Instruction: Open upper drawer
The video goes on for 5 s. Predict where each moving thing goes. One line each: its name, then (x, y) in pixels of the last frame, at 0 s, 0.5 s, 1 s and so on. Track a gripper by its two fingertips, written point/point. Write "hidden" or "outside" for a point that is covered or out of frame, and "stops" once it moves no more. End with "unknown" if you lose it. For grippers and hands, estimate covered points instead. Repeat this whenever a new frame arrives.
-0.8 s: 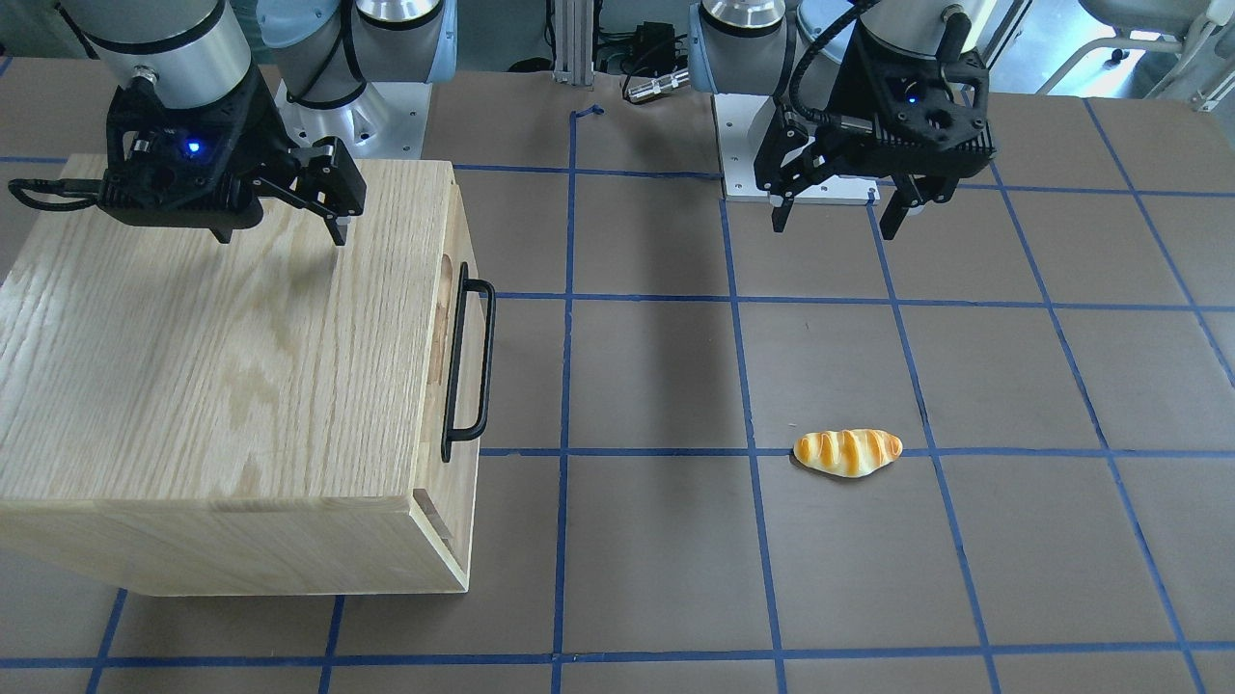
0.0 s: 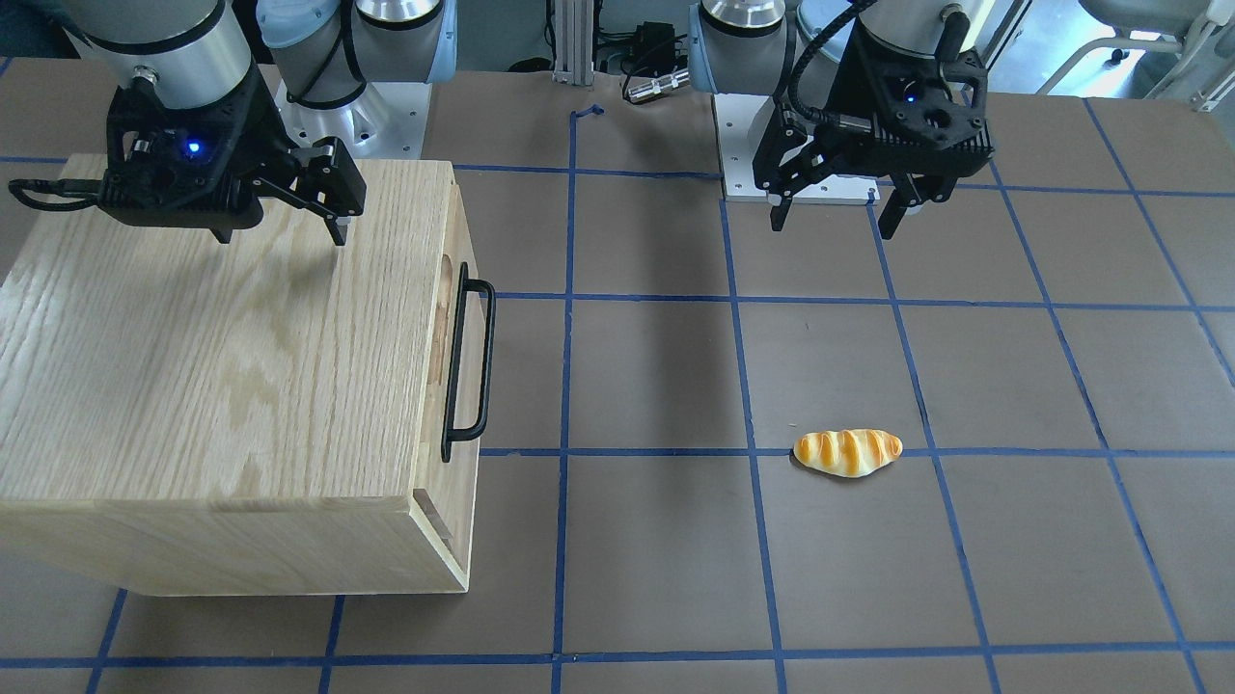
wooden upper drawer with black handle: (324, 366) (324, 366) (324, 366) (324, 366) (324, 366) (324, 366) (335, 366) (347, 366) (414, 366) (481, 366) (533, 366)
robot's left gripper: (882, 225)/(779, 222) (877, 231)/(776, 228) (853, 239)/(753, 234) (720, 298)/(627, 294) (602, 340)/(512, 334) (571, 361)/(484, 353) (569, 362)/(484, 356) (590, 356)/(508, 352) (642, 358)/(561, 356) (714, 359)/(634, 357) (790, 351)/(710, 349)

